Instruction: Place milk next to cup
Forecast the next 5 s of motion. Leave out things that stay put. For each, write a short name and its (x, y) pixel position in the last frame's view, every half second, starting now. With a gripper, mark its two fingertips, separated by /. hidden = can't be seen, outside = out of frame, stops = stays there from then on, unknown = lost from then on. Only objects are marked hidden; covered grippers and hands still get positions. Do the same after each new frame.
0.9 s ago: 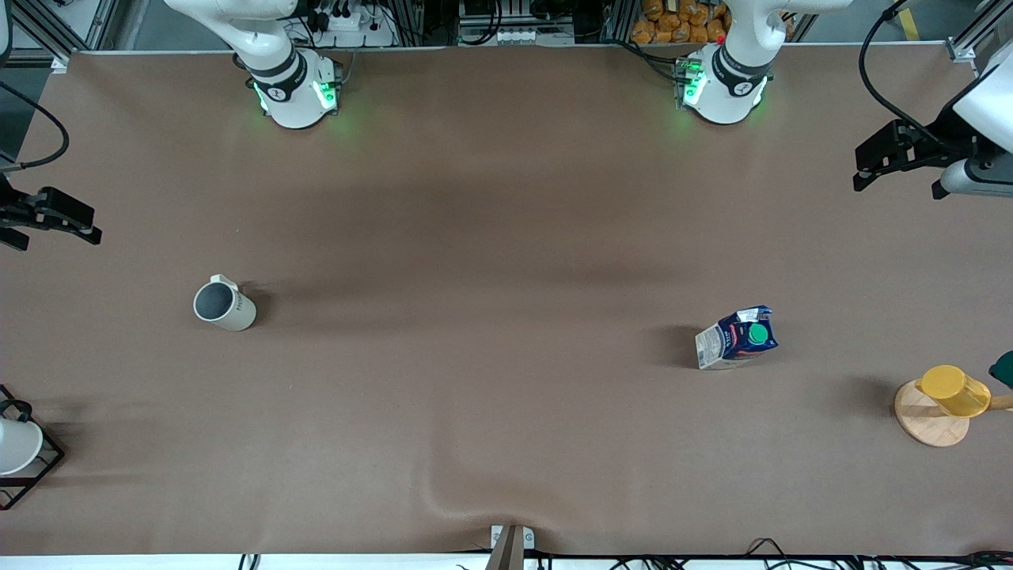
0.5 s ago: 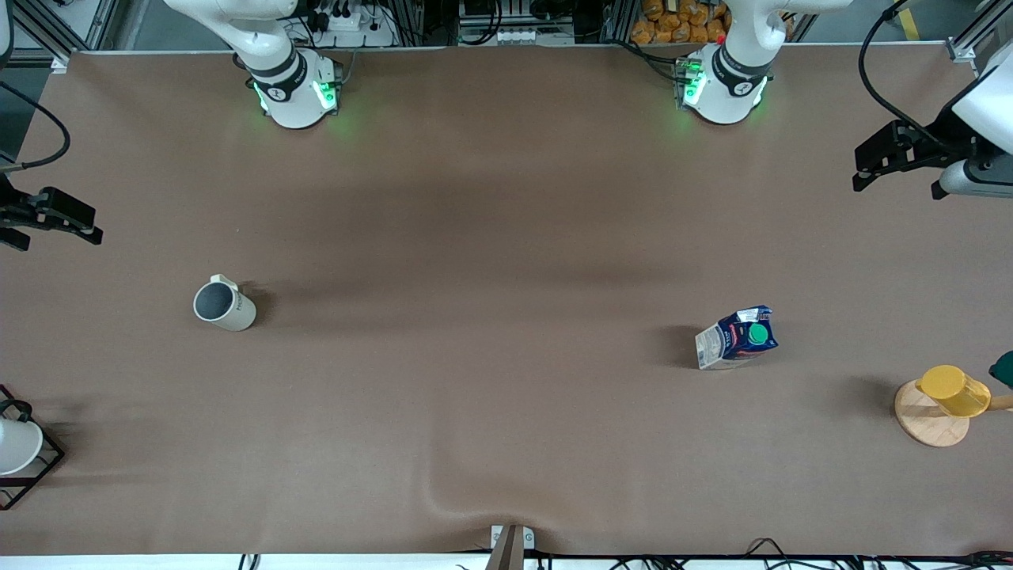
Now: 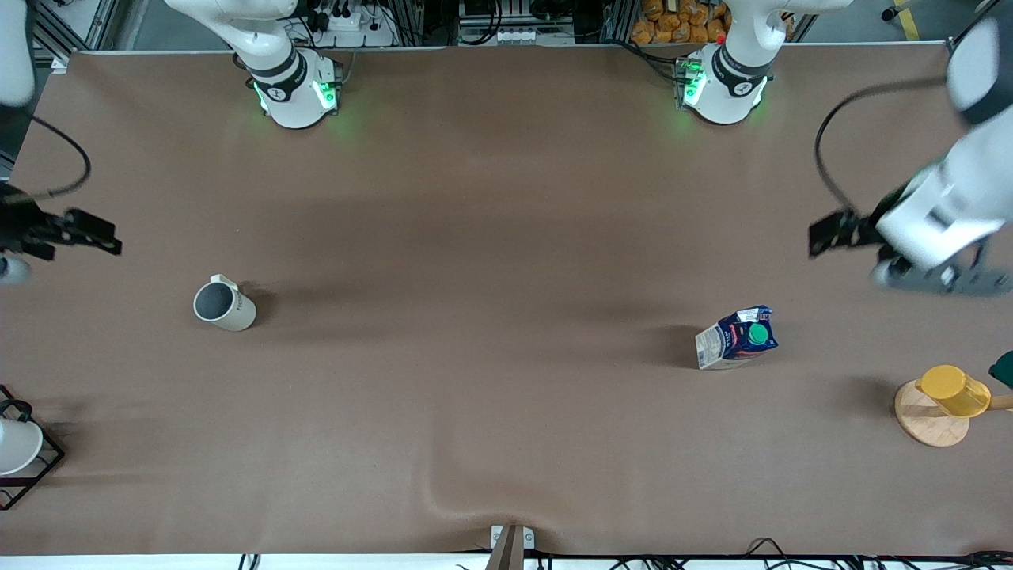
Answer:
grey mug: (225, 304) (225, 304) (225, 304) (228, 303) (264, 295) (375, 287) (462, 284) (487, 292) (513, 300) (527, 304) (527, 305)
blue and white milk carton: (734, 339) (734, 339) (734, 339) (735, 339) (731, 334) (695, 290) (662, 255) (634, 246) (606, 237) (590, 231) hidden
robot's left gripper: (811, 255)/(874, 261) (757, 321)/(811, 323) (736, 334)/(785, 332) (723, 332)/(760, 331) (744, 328)/(763, 328) (754, 266)/(772, 266) (667, 231)/(685, 231) (669, 235)/(686, 235) (650, 229)/(667, 228) (546, 199)/(561, 195) (505, 221)/(520, 217)
robot's right gripper: (57, 256)/(119, 250) (124, 298)/(173, 297) (163, 304)/(201, 303) (197, 312)/(205, 312) (231, 292)/(233, 293) (344, 267)/(347, 268) (466, 273)/(468, 274) (514, 287)/(516, 289) (476, 266)/(501, 292) (279, 278)/(327, 301) (161, 310)/(210, 316)

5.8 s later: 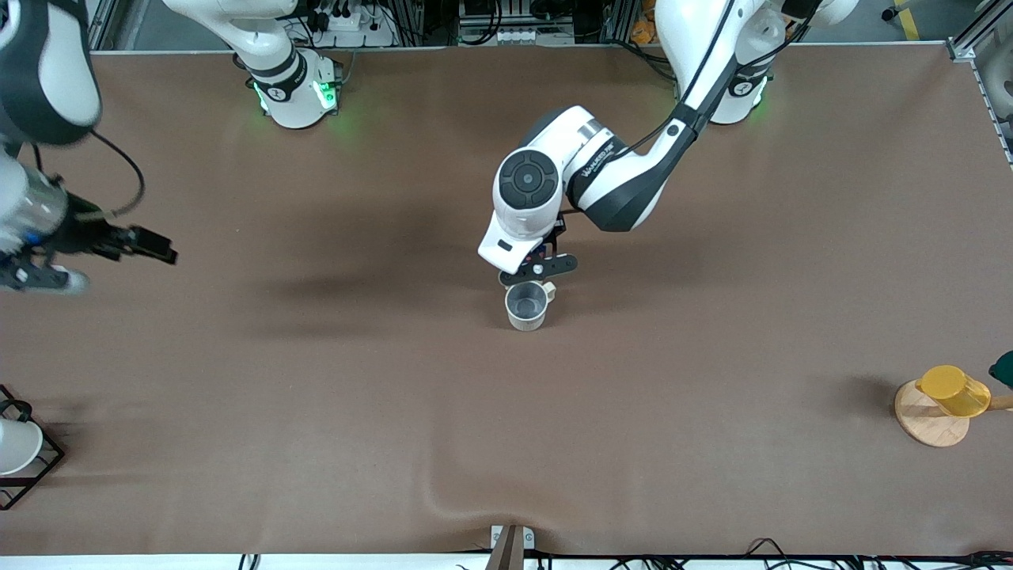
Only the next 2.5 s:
robot's left gripper: (518, 244)/(532, 240) (521, 250)/(535, 247) (512, 256)/(545, 249) (509, 233)/(561, 223) (658, 270)/(716, 258) (740, 240)/(803, 238)
robot's right gripper: (122, 256)/(173, 259) (62, 250)/(123, 253) (38, 253)/(103, 257) stops

